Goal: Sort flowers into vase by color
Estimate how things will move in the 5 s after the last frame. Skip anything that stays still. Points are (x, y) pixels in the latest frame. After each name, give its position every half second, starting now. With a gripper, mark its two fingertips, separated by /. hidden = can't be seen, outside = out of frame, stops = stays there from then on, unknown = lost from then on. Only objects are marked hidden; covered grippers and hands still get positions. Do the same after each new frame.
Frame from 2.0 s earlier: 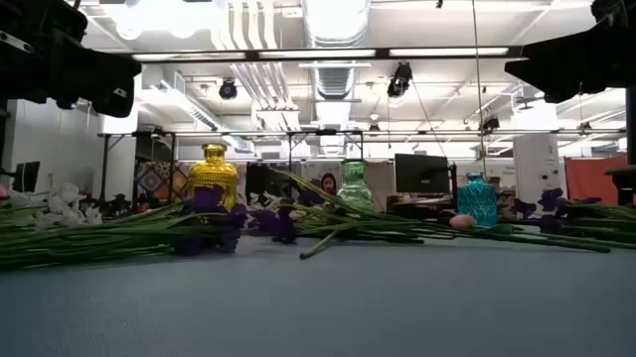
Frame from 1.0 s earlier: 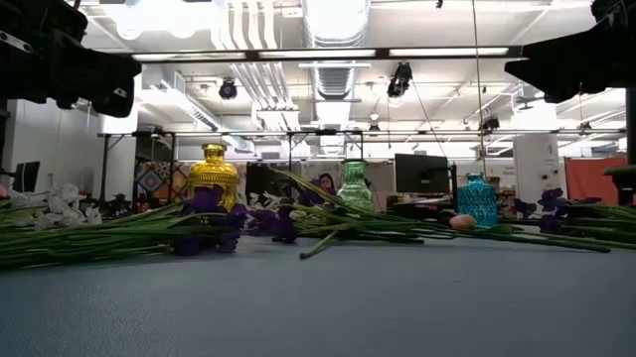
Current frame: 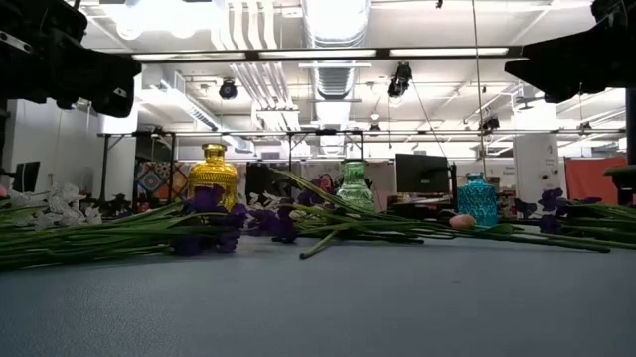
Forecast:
robot's left gripper: (138, 68)/(138, 68) (138, 68)/(138, 68) (138, 68)/(138, 68) (138, 68)/(138, 68) (138, 38)/(138, 38) outside outside (179, 18)/(179, 18) (208, 84)/(209, 82) (222, 97)/(228, 95) (230, 92)/(236, 91)
robot's right gripper: (523, 63)/(506, 75) (523, 63)/(506, 75) (523, 63)/(506, 75) (523, 63)/(506, 75) (524, 60)/(507, 75) (523, 45)/(507, 78) (505, 67)/(502, 94) (478, 83)/(480, 102) (453, 108)/(461, 117) (422, 192)/(429, 191) (396, 236)/(403, 231)

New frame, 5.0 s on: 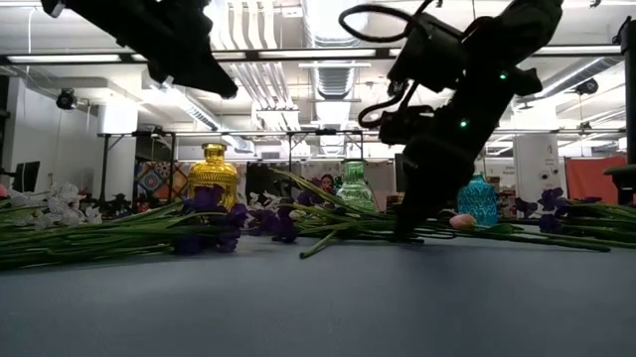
purple flower bunch: (373, 218) (371, 214) (370, 210) (375, 146) (363, 52) (379, 24) (367, 38) (361, 53) (353, 81) (344, 115) (344, 117)
robot's left gripper: (230, 92)/(236, 91) (232, 87)/(238, 86) (232, 87)/(238, 86) (233, 87)/(239, 85) (233, 86)/(239, 84) (234, 84)/(240, 81) (234, 84)/(240, 82) (234, 84)/(240, 82) (234, 84)/(240, 82) (235, 85)/(241, 83) (243, 76)/(247, 68)
robot's right gripper: (396, 236)/(403, 231) (394, 232)/(399, 230) (396, 218)/(396, 218) (406, 155)/(406, 155) (373, 66)/(373, 67) (369, 44)/(370, 45) (360, 67)/(360, 67) (356, 77)/(357, 78) (349, 85)/(356, 89) (344, 86)/(358, 92) (373, 64)/(389, 77)

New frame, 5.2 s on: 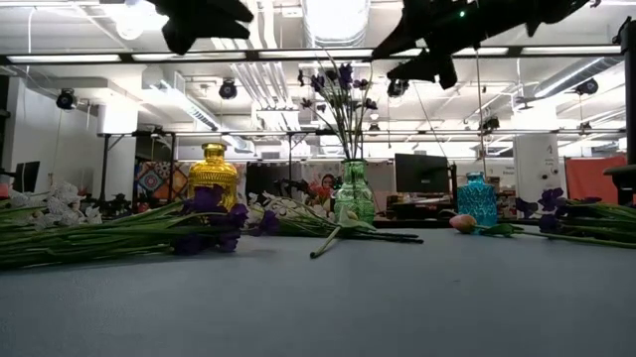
pink tulip: hidden hidden hidden hidden hidden hidden hidden hidden (126, 164) (186, 125) (245, 86)
large purple iris bunch: (129, 234) (129, 234) (129, 234) (129, 234) (131, 234) (132, 234) (142, 235) (154, 236) (164, 237) stops
robot's left gripper: (249, 34)/(251, 21) (171, 27)/(172, 5) (63, 47)/(63, 26) (24, 141)/(27, 144) outside (16, 246)/(20, 257) (13, 266)/(15, 272) (4, 254)/(4, 254) (60, 132)/(60, 132) outside outside
robot's right gripper: (373, 54)/(386, 73) (386, 76)/(397, 95) (409, 68)/(413, 99) (450, 87)/(451, 116) (454, 85)/(453, 115) (450, 88)/(451, 116) (451, 89)/(451, 116) (453, 90)/(450, 116) (453, 96)/(444, 116) (436, 39)/(420, 68) outside

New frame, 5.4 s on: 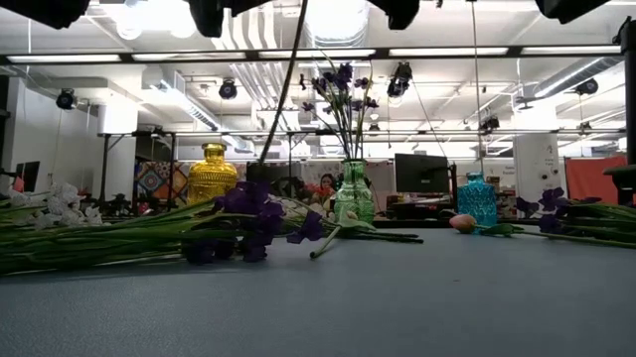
pink tulip: (293, 55) (295, 58) (298, 58) (300, 58) (409, 50) (452, 61) (458, 61) (464, 61) (464, 84) (464, 106) (464, 129)
robot's left gripper: outside outside outside outside outside outside (293, 12)/outside (272, 24)/(282, 16) (273, 25)/(283, 17) (273, 25)/(283, 17) (271, 34)/(280, 26)
robot's right gripper: outside outside outside outside (400, 8)/(400, 9) (449, 35)/(449, 35) (460, 47)/(460, 47) (462, 56)/(462, 56) (463, 66)/(464, 66) (462, 74)/(467, 74) (463, 75)/(480, 73)

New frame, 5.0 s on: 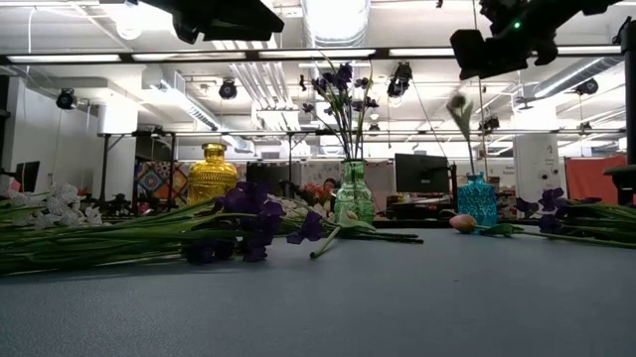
white flower bunch: (42, 211) (42, 211) (42, 211) (42, 211) (42, 211) (42, 211) (42, 214) (46, 197) (67, 113) (129, 21) (194, 27)
robot's left gripper: (271, 34)/(280, 26) (267, 8)/outside (227, 30)/(233, 15) (74, 78)/(81, 78) outside outside outside outside (19, 112)/(20, 112) outside outside
robot's right gripper: (463, 75)/(480, 73) (474, 81)/(499, 79) (478, 84)/(502, 85) (491, 98)/(512, 104) (490, 92)/(508, 101) (485, 104)/(503, 110) (484, 108)/(502, 112) (484, 108)/(501, 112) (484, 108)/(501, 112) (478, 104)/(495, 109) (471, 100)/(488, 106)

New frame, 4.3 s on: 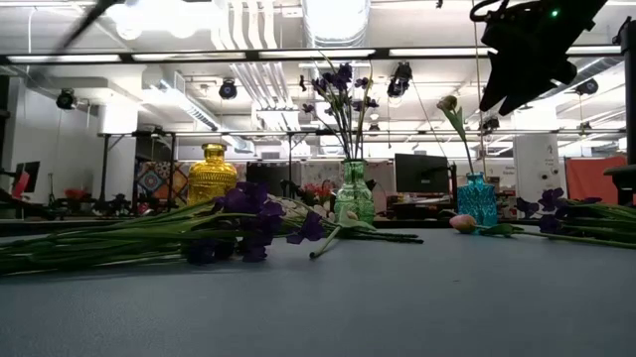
white flower bunch: (89, 20) (177, 23) (215, 30) (239, 34) (226, 45) (218, 56) (224, 68) (233, 82) (237, 86) stops
robot's left gripper: outside outside outside outside (219, 10)/(220, 9) (218, 31)/(221, 28) (216, 48)/(223, 40) (208, 67)/(219, 55) (195, 73)/(202, 56) (184, 41)/(182, 12) (146, 106)/(146, 102)
robot's right gripper: (483, 108)/(501, 111) (472, 101)/(489, 106) (471, 100)/(488, 105) (472, 102)/(489, 107) (472, 103)/(489, 108) (472, 103)/(489, 108) (472, 103)/(489, 108) (473, 104)/(489, 109) (484, 73)/(496, 92) (470, 99)/(487, 120) (408, 135)/(435, 143)

